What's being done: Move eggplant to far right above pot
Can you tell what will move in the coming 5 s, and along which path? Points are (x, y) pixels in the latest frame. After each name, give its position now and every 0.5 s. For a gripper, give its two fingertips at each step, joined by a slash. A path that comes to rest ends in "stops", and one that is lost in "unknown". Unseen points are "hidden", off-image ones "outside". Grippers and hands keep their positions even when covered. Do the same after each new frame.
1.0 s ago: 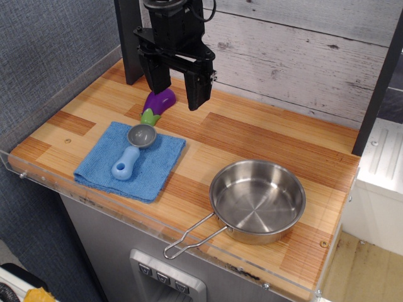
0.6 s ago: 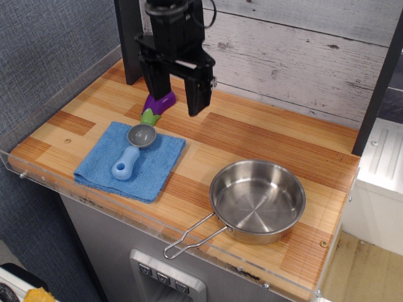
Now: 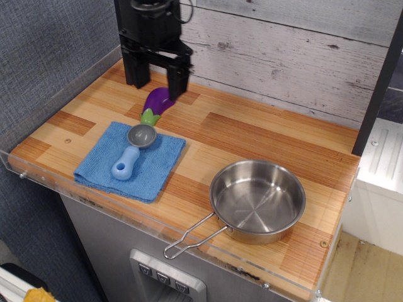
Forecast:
purple toy eggplant: (157, 106) (157, 106) (157, 106) (150, 102) (149, 99) (181, 77) (251, 79) (302, 113) (292, 133) (294, 142) (294, 144)
black robot gripper: (140, 87)/(174, 100) (122, 91)/(157, 102) (120, 104)/(156, 115) (130, 104)/(159, 112) (137, 99)/(162, 104) (168, 77)/(194, 83) (235, 77)/(263, 87) (283, 110)/(317, 123) (274, 130)/(307, 142) (264, 133)/(305, 146) (237, 89)/(280, 100)

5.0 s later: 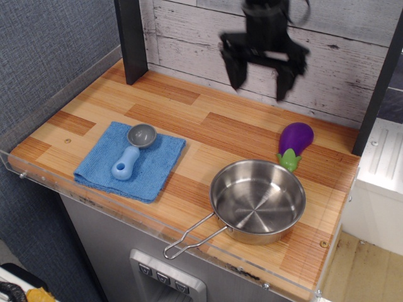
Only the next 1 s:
black robot gripper: (237, 89)/(280, 100) (202, 79)/(243, 90) (176, 86)/(219, 99)

